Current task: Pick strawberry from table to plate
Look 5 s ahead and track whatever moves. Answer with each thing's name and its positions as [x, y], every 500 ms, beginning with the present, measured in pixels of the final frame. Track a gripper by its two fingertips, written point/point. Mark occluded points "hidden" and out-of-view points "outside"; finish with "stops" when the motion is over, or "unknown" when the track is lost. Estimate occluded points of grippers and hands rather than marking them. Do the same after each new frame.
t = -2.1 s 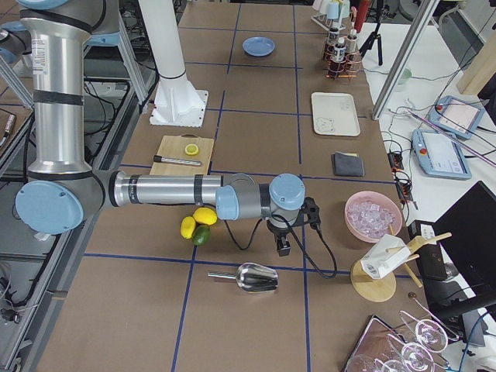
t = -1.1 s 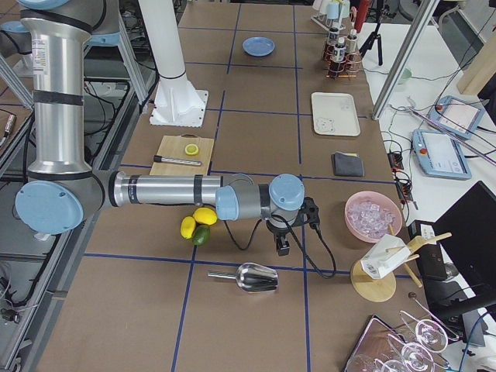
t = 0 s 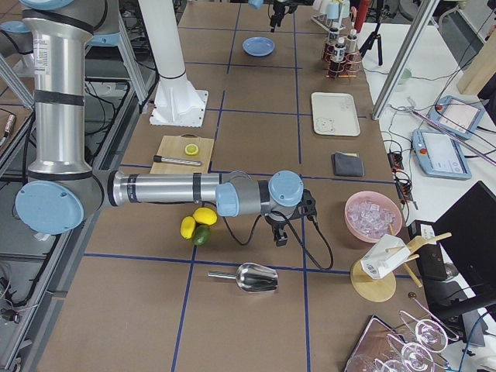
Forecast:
blue plate: [258, 46] [258, 46] [258, 46] [258, 46] [260, 48] [263, 55] [263, 75] [263, 95] [263, 107] stops
robot's left gripper: [278, 29]/[272, 34] [272, 35]/[265, 41] [269, 38]/[263, 42] [267, 41]/[264, 43] [265, 42]/[265, 42] [268, 53]/[268, 53] [262, 84]/[262, 84] [263, 96]/[263, 96] stops
robot's right gripper: [270, 213]/[277, 238] [269, 212]/[276, 237] [269, 210]/[276, 234] [269, 208]/[276, 232] [269, 203]/[275, 227] [269, 202]/[275, 226] [268, 202]/[274, 226] [268, 201]/[275, 225] [268, 200]/[274, 223] [266, 198]/[272, 221] [267, 194]/[270, 214]

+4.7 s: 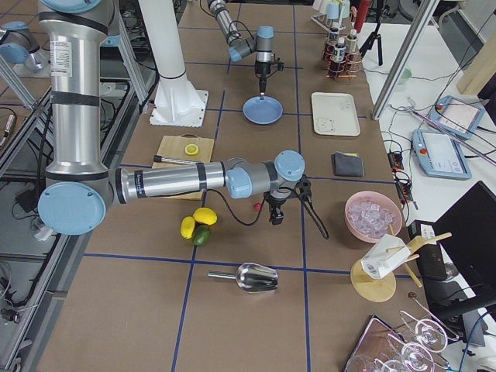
red strawberry: [257, 207] [257, 207] [257, 207] [257, 207] hidden hidden hidden hidden [263, 110] stops
robot's left gripper: [261, 98]/[262, 100] [261, 96]/[261, 98] [261, 95]/[261, 97] [260, 92]/[259, 93] [259, 90]/[259, 92] [261, 77]/[261, 77] [267, 58]/[266, 59] stops
robot's right gripper: [266, 196]/[271, 218] [265, 194]/[267, 214] [258, 197]/[260, 216] [256, 199]/[258, 216] [258, 198]/[259, 205] [263, 150]/[263, 156] [257, 109]/[255, 114] [261, 107]/[259, 112] stops

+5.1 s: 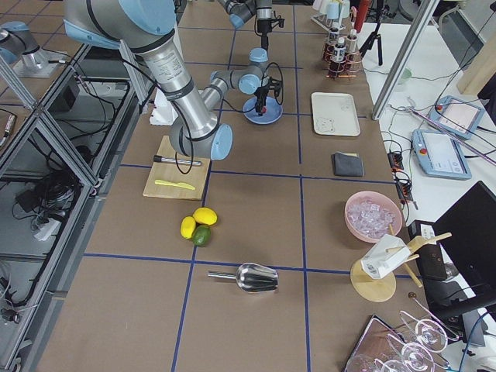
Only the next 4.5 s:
robot's left gripper: [266, 58]/[265, 59] [266, 58]/[265, 59] [267, 58]/[266, 59] [268, 51]/[265, 54] [271, 34]/[266, 39] [273, 17]/[268, 22] [279, 2]/[275, 9] outside/[275, 2] stops
robot's right gripper: [263, 107]/[260, 115] [268, 103]/[264, 116] [269, 128]/[267, 144] [274, 174]/[277, 194] [278, 227]/[282, 252] [280, 245]/[283, 272] [281, 246]/[284, 273] [277, 248]/[282, 275] [274, 242]/[280, 270] [272, 233]/[278, 260]

